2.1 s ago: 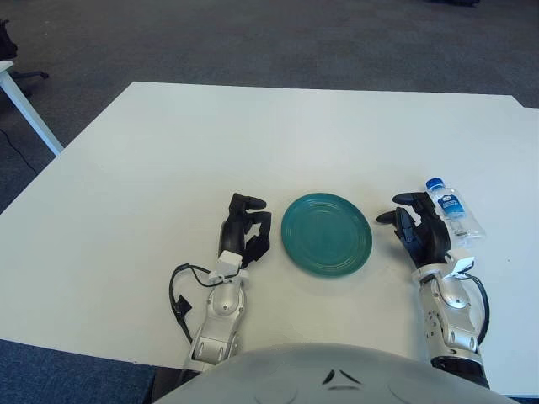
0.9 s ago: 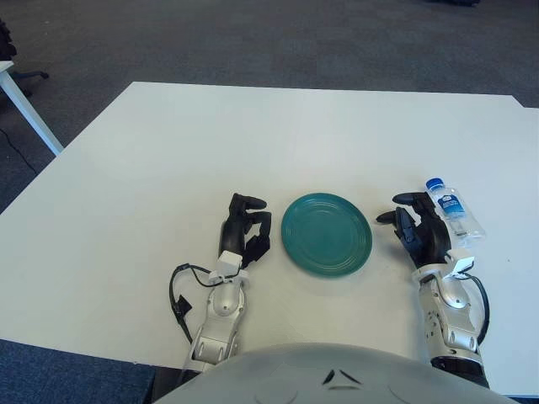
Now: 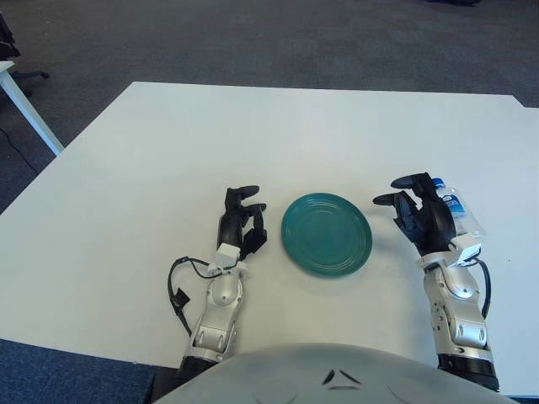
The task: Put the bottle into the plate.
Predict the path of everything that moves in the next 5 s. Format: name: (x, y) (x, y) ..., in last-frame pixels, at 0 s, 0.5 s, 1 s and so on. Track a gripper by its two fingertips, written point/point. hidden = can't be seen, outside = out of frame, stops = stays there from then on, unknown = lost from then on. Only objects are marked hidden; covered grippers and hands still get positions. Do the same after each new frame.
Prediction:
left robot hand: (258, 207)/(259, 189) (255, 205)/(255, 184) (255, 206)/(255, 184) (254, 207)/(254, 183) (253, 207)/(253, 182) (251, 206)/(252, 180) (249, 205)/(250, 179) (246, 205)/(247, 178) (241, 204)/(244, 177) stops
right robot hand: (397, 194)/(391, 185) (398, 189)/(388, 168) (410, 183)/(411, 148) (422, 176)/(434, 128) (433, 171)/(454, 115) (445, 169)/(468, 113) (453, 167)/(478, 111) (448, 166)/(475, 111) (447, 165)/(475, 110) (440, 170)/(460, 112) (439, 177)/(447, 117)

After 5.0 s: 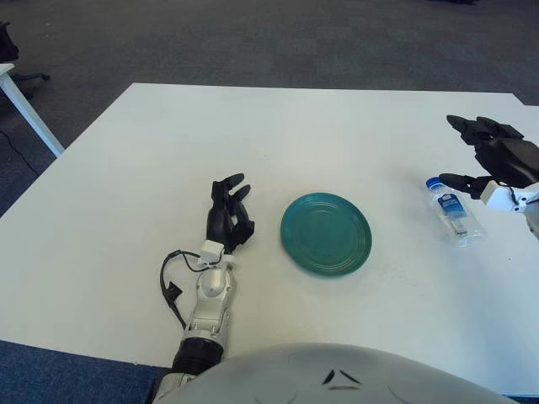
left robot hand: (239, 201)/(244, 175) (237, 199)/(242, 173) (236, 199)/(241, 173) (234, 199)/(239, 173) (228, 198)/(235, 173) (226, 197)/(233, 172) (223, 196)/(230, 170) (222, 195)/(230, 168) stops
right robot hand: (439, 177)/(447, 117) (459, 183)/(451, 125) (457, 184)/(436, 124) (452, 179)/(436, 121) (440, 192)/(418, 136) (443, 205)/(409, 150) (442, 211)/(399, 158) (441, 220)/(390, 170) (441, 230)/(382, 183) (434, 218)/(389, 167) (425, 200)/(400, 144)

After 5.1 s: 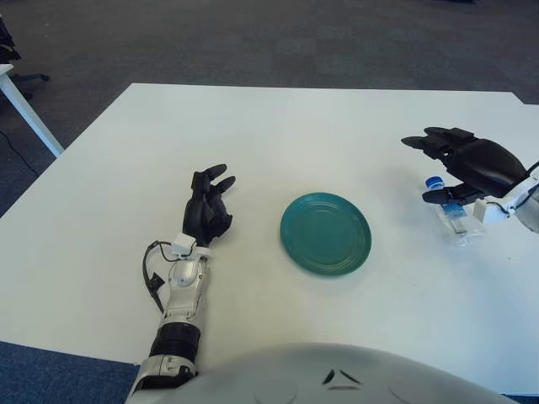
left robot hand: (217, 195)/(227, 166) (220, 193)/(230, 165) (224, 190)/(234, 165) (228, 187)/(239, 163) (232, 183)/(243, 159) (232, 183)/(244, 159) (232, 183)/(243, 159) (234, 183)/(246, 160) (237, 184)/(249, 162) (238, 186)/(251, 163) (242, 189)/(253, 165)
right robot hand: (423, 197)/(402, 140) (426, 185)/(425, 141) (428, 174)/(448, 142) (435, 165)/(471, 140) (444, 157)/(494, 136) (465, 152)/(518, 134) (487, 159)/(537, 159) (497, 162)/(537, 172) (497, 151)/(537, 163) (486, 146)/(537, 153) (465, 149)/(521, 152)

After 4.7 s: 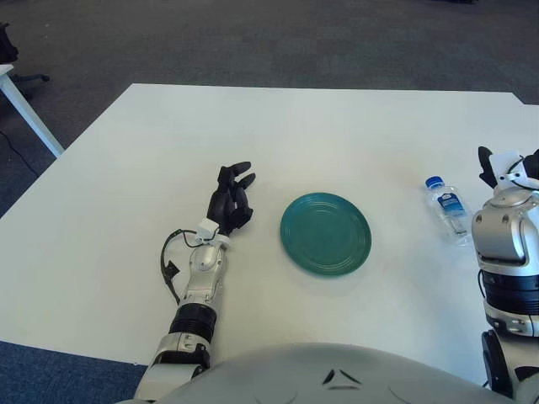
left robot hand: (239, 187)/(251, 164) (243, 190)/(254, 166) (247, 193)/(258, 168) (251, 196)/(261, 170) (253, 199)/(262, 172) (253, 200)/(263, 173) (252, 202)/(262, 174) (250, 205)/(260, 177) (248, 208)/(258, 180) (240, 212)/(251, 184) (235, 216)/(246, 187)
right robot hand: (480, 147)/(536, 152) (454, 151)/(510, 152) (429, 154)/(484, 151) (403, 157)/(457, 151) (402, 158)/(461, 153) (413, 159)/(476, 156) (419, 166)/(483, 165) (427, 181)/(490, 181) (435, 196)/(498, 198) (434, 196)/(494, 197) (432, 200)/(490, 200)

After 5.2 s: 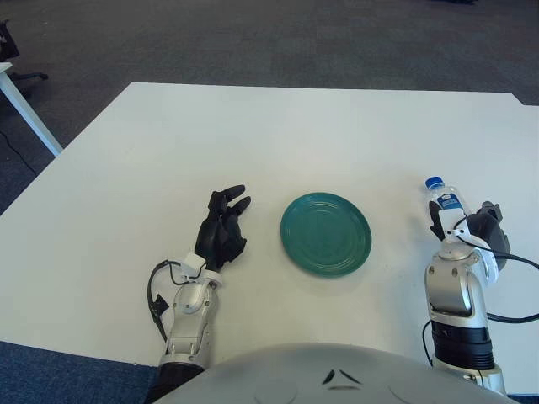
clear plastic bottle with blue cap: (455, 213) (459, 209) (464, 206) (471, 205) (477, 205) (475, 204) (469, 204) (467, 205) (465, 205) stops
left robot hand: (233, 217)/(245, 188) (231, 223)/(244, 193) (230, 228)/(243, 197) (232, 231)/(246, 200) (236, 232)/(250, 202) (239, 231)/(251, 201) (240, 228)/(253, 198) stops
right robot hand: (431, 202)/(488, 203) (435, 205)/(492, 204) (439, 208)/(498, 205) (446, 210)/(505, 202) (452, 213)/(512, 201) (452, 213)/(509, 199) (449, 211)/(503, 199) (449, 208)/(492, 201) (450, 207)/(484, 202) (450, 210)/(480, 202) (449, 211)/(478, 202)

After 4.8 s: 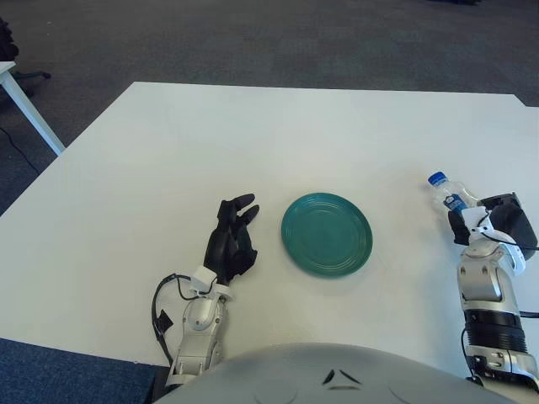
left robot hand: (242, 225)/(254, 196) (242, 225)/(254, 196) (243, 225)/(255, 195) (245, 225)/(257, 195) (248, 225)/(259, 195) (250, 225)/(260, 195) (251, 223)/(261, 194) stops
right robot hand: (450, 211)/(478, 202) (449, 211)/(477, 201) (449, 217)/(478, 203) (453, 220)/(483, 200) (457, 222)/(489, 197) (461, 225)/(494, 194) (459, 219)/(494, 188) (458, 213)/(494, 182) (470, 217)/(494, 166) (453, 194)/(488, 157) (450, 195)/(483, 159)

